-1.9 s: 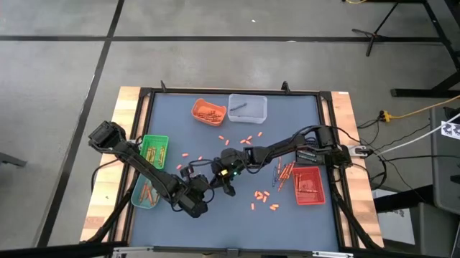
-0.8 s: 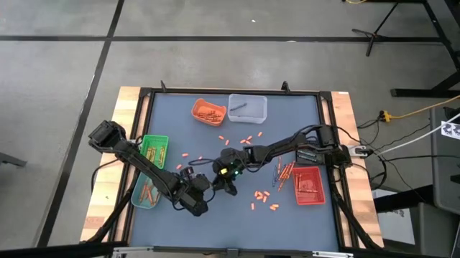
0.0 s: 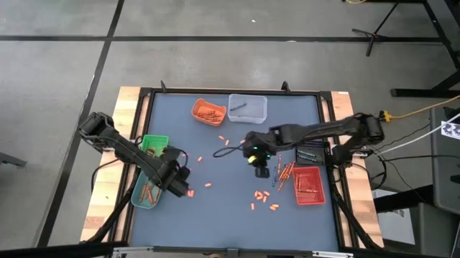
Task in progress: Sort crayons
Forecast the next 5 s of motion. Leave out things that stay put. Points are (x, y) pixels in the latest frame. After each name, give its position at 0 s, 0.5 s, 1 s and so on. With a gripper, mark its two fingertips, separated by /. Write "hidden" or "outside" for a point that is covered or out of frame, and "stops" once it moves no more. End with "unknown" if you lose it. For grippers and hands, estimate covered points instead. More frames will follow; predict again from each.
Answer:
blue crayon: (275, 176) (275, 176) (275, 176) (275, 176) hidden hidden hidden hidden hidden hidden (285, 170)
orange crayon: (282, 182) (282, 182) (282, 182) (282, 182) (282, 182) (284, 183) (286, 184) (289, 185) stops
robot's left gripper: (170, 161)/(170, 161) (157, 156)/(158, 157) (154, 155)/(158, 156) (157, 157)/(161, 159) (158, 158)/(162, 159) (159, 158)/(163, 160) (159, 158)/(163, 160) (160, 159)/(164, 160) (161, 158)/(165, 160) (174, 153)/(177, 155) (197, 150)/(201, 152)
robot's right gripper: (249, 166)/(249, 160) (272, 166)/(273, 161) (273, 166)/(275, 162) (273, 169)/(276, 166) (276, 174)/(279, 171) (272, 176)/(275, 172) (271, 175)/(274, 171) (273, 172)/(273, 172) (272, 172)/(272, 172) (288, 157)/(289, 156) (304, 146)/(304, 145)

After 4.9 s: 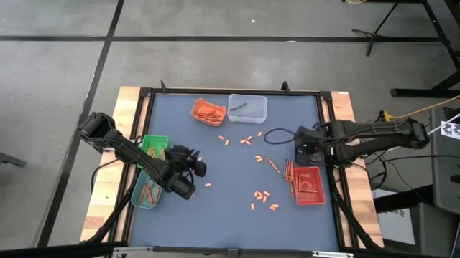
robot's left gripper: (195, 149)/(199, 151) (201, 145)/(204, 147) (209, 147)/(213, 149) (213, 150)/(216, 153) stops
robot's right gripper: (301, 148)/(302, 147) (306, 141)/(306, 140) (302, 143)/(304, 138) (276, 148)/(277, 143) (270, 157)/(272, 153) (267, 164)/(269, 159) (268, 165)/(270, 161) (269, 163)/(269, 163) (267, 164)/(267, 163) (282, 167)/(282, 166) (298, 177)/(298, 176)

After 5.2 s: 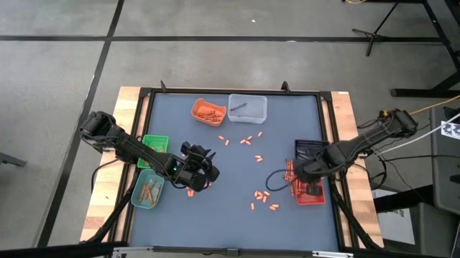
orange crayon: (287, 171) (287, 171) (287, 171) (287, 171) (287, 171) (287, 171) (284, 172) (279, 186) (277, 191) stops
robot's left gripper: (213, 150)/(216, 153) (213, 150)/(216, 152) (213, 139)/(216, 141) stops
robot's right gripper: (305, 177)/(305, 176) (308, 181)/(308, 178) (293, 181)/(294, 175) (278, 165)/(281, 161) (284, 166)/(288, 162) (286, 169)/(290, 166) (282, 170)/(286, 167) (276, 171)/(279, 167) (272, 169)/(274, 167) (270, 164)/(270, 164) (261, 155)/(261, 155)

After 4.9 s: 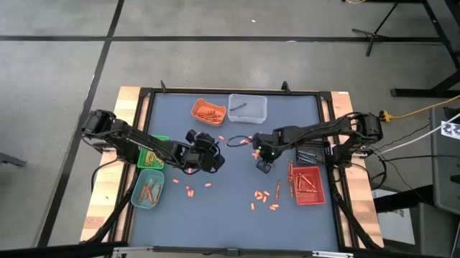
blue crayon: hidden (258, 176) (254, 188) (254, 188) (254, 188) (254, 188) (254, 186) (253, 169) (250, 133) (244, 119) (239, 108)
robot's left gripper: (216, 139)/(219, 142) (217, 139)/(220, 142) (236, 156)/(238, 160) (249, 174)/(249, 179) (257, 185)/(256, 189) (251, 185)/(251, 189) (250, 186)/(249, 187) (253, 174)/(253, 174) (254, 127)/(255, 128) (246, 107)/(247, 107) (243, 103)/(246, 105)
robot's right gripper: (265, 160)/(265, 160) (252, 127)/(252, 127) (263, 139)/(263, 139) (271, 139)/(271, 139) (274, 139)/(274, 139) (275, 139)/(275, 139) (280, 139)/(280, 139) (285, 154)/(285, 154) (289, 172)/(289, 172) (283, 177)/(283, 177) (280, 182)/(278, 176)

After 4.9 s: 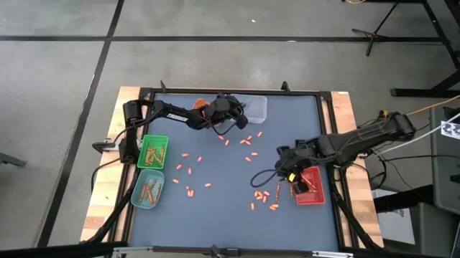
robot's left gripper: (244, 104)/(245, 105) (243, 104)/(246, 106) (244, 106)/(247, 108) (244, 106)/(247, 108) (244, 106)/(247, 108) (246, 105)/(248, 108) (237, 97)/(239, 100) (223, 100)/(225, 104) (225, 120)/(226, 124) (224, 150)/(225, 154) (221, 166)/(221, 171)
robot's right gripper: (280, 181)/(278, 176) (282, 190)/(278, 184) (282, 191)/(277, 186) (281, 186)/(276, 181) (278, 183)/(278, 182) (279, 183)/(278, 183) (274, 178)/(274, 178) (268, 175)/(268, 175) (269, 183)/(266, 178) (267, 191)/(264, 185) (268, 191)/(265, 185)

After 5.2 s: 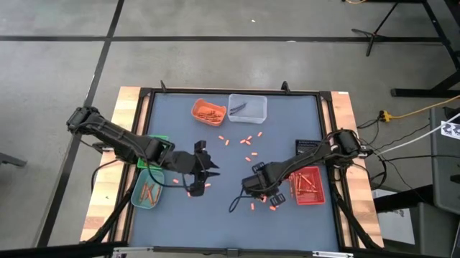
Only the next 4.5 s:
robot's left gripper: (220, 169)/(220, 174) (220, 168)/(220, 173) (220, 168)/(220, 173) (220, 165)/(220, 170) (218, 158)/(219, 163) (211, 130)/(214, 134) (209, 119)/(212, 123) (209, 118)/(212, 122) (215, 129)/(217, 134) (220, 148)/(221, 153)
robot's right gripper: (268, 191)/(266, 186) (268, 188)/(267, 188) (262, 183)/(262, 183) (241, 159)/(241, 158) (215, 127)/(214, 126) (210, 117)/(210, 116) (213, 115)/(213, 112) (222, 121)/(221, 116) (259, 136)/(257, 132) (277, 144)/(276, 139)

